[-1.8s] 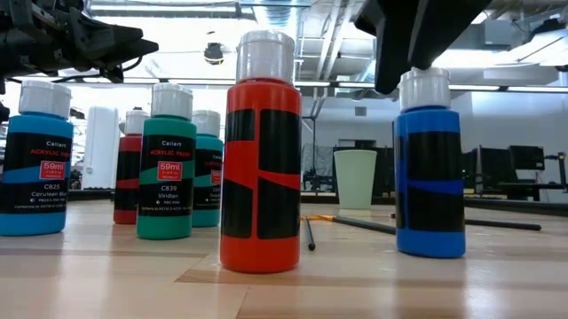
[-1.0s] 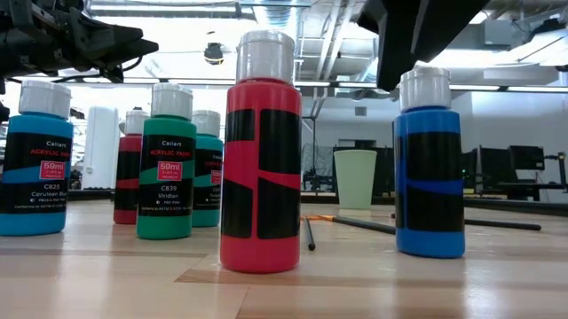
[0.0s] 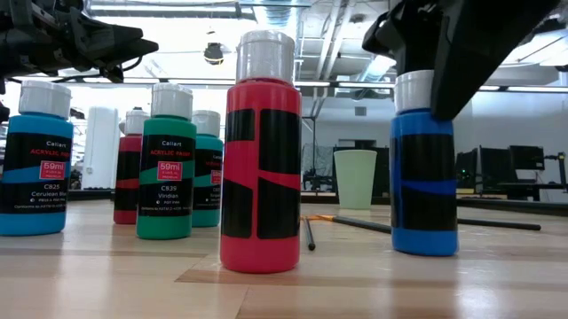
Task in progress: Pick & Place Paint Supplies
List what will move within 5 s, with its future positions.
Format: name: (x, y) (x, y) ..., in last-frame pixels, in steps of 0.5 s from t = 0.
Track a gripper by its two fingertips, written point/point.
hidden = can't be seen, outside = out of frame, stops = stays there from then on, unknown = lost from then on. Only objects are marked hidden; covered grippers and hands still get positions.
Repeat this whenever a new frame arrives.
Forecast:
dark blue paint bottle: (423, 165) (407, 163) (404, 164) (398, 153) (390, 121) hidden hidden hidden hidden hidden hidden
robot's right gripper: (437, 123)/(410, 130) (430, 118)/(397, 128) (412, 95)/(379, 113) (391, 105)/(376, 113) (340, 30)/(337, 41) (295, 72)/(301, 76) (282, 114)/(289, 116) (276, 131)/(283, 132) (275, 137)/(282, 138) (277, 138)/(284, 138) (275, 150)/(283, 149)

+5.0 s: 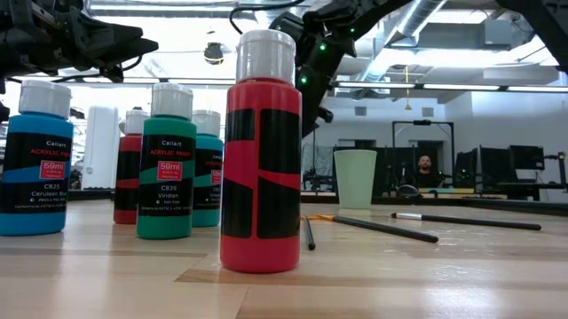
black paintbrush with orange bristles: (309, 232) (309, 232) (309, 232) (309, 232) (309, 232) (309, 232) (313, 232) (323, 232) (326, 232) stops
robot's right gripper: (275, 150)/(283, 149) (274, 150)/(283, 150) (275, 150)/(283, 150) (276, 146)/(287, 147) (275, 40)/(282, 59) (229, 61)/(244, 94) (242, 76)/(255, 102) (246, 124)/(259, 139) (284, 144)/(290, 152) (291, 112)/(294, 125) (297, 118)/(296, 127)

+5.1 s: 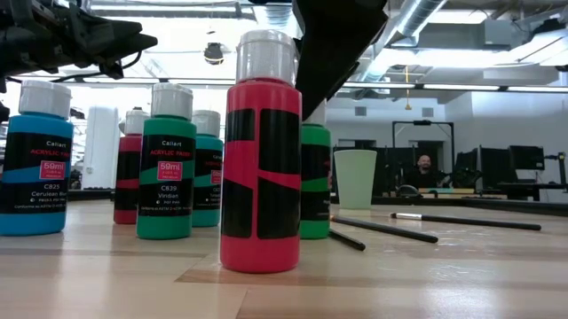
green paint bottle: (309, 167) (307, 153) (286, 111) hidden hidden hidden hidden hidden hidden hidden hidden
robot's right gripper: (299, 120)/(298, 127) (294, 94)/(293, 101) (289, 73)/(294, 75) (287, 103)/(292, 104) (279, 114)/(284, 115) (279, 121)/(285, 121) (278, 132)/(284, 132) (280, 134)/(286, 133) (281, 142)/(287, 141) (279, 149)/(285, 148) (277, 148)/(285, 148)

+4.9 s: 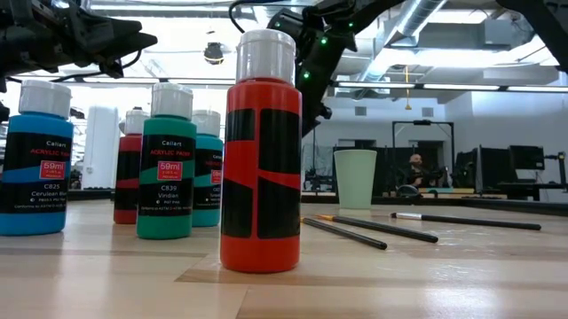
red paint bottle: (262, 154) (262, 154) (262, 154) (262, 154) (262, 154) (261, 154) (260, 154) (277, 143) (259, 57) (250, 100) (252, 153)
robot's right gripper: (278, 149)/(285, 148) (278, 149)/(286, 149) (281, 136)/(291, 139) (245, 17)/(251, 41) outside (244, 47)/(241, 97) (246, 65)/(247, 100) (252, 73)/(251, 90) outside/(263, 3) (248, 83)/(255, 86) (247, 135)/(254, 135)

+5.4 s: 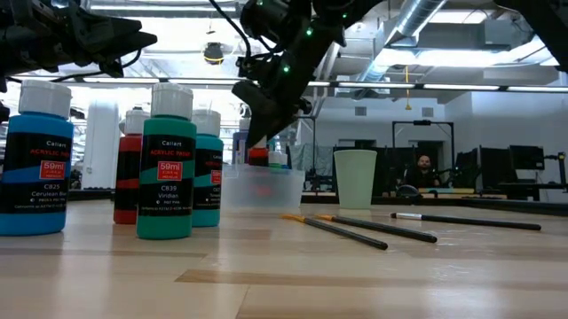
red paint bottle: (257, 167) (260, 169) (261, 170) (264, 176) (266, 179) stops
robot's left gripper: (139, 52)/(139, 52) (139, 51)/(139, 51) (139, 52)/(139, 51) (139, 51)/(139, 51) (139, 51)/(139, 51) (139, 51)/(139, 51) (141, 51)/(141, 51) (148, 67)/(148, 67) (150, 72)/(150, 72) (128, 13)/(128, 13) (128, 11)/(128, 11)
robot's right gripper: (252, 145)/(258, 144) (253, 147)/(261, 147) (254, 148)/(262, 147) (259, 157)/(268, 156) (254, 131)/(268, 134) (245, 0)/(254, 26) outside/(190, 11) (187, 15)/(205, 42) (189, 22)/(209, 50) (183, 19)/(205, 49) (187, 30)/(208, 57)

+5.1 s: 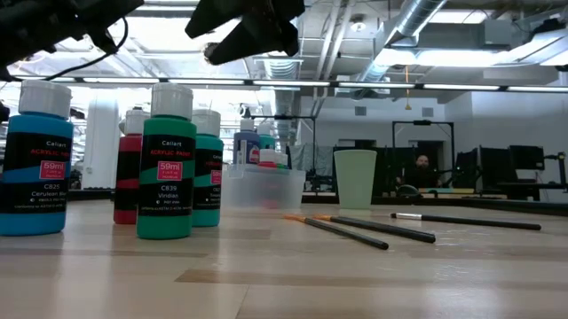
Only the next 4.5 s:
teal paint bottle: (203, 169) (203, 169) (203, 169) (204, 169) (211, 169) (226, 140) (233, 90) (237, 87) (249, 106) (255, 121)
robot's left gripper: (128, 10)/(127, 10) (125, 8)/(125, 8) (122, 4)/(122, 4) (132, 36)/(132, 36) (134, 56)/(134, 55) (134, 91)/(133, 91) (133, 91)/(133, 91) (133, 91)/(133, 91) (134, 88)/(134, 87) (134, 85)/(134, 85)
robot's right gripper: (191, 37)/(212, 62) (174, 92)/(197, 107) (184, 109)/(207, 121) (192, 122)/(212, 131) (208, 132)/(217, 135) (226, 119)/(233, 123) (236, 53)/(243, 59) (241, 65)/(249, 69) (249, 83)/(257, 86) (249, 102)/(257, 105)

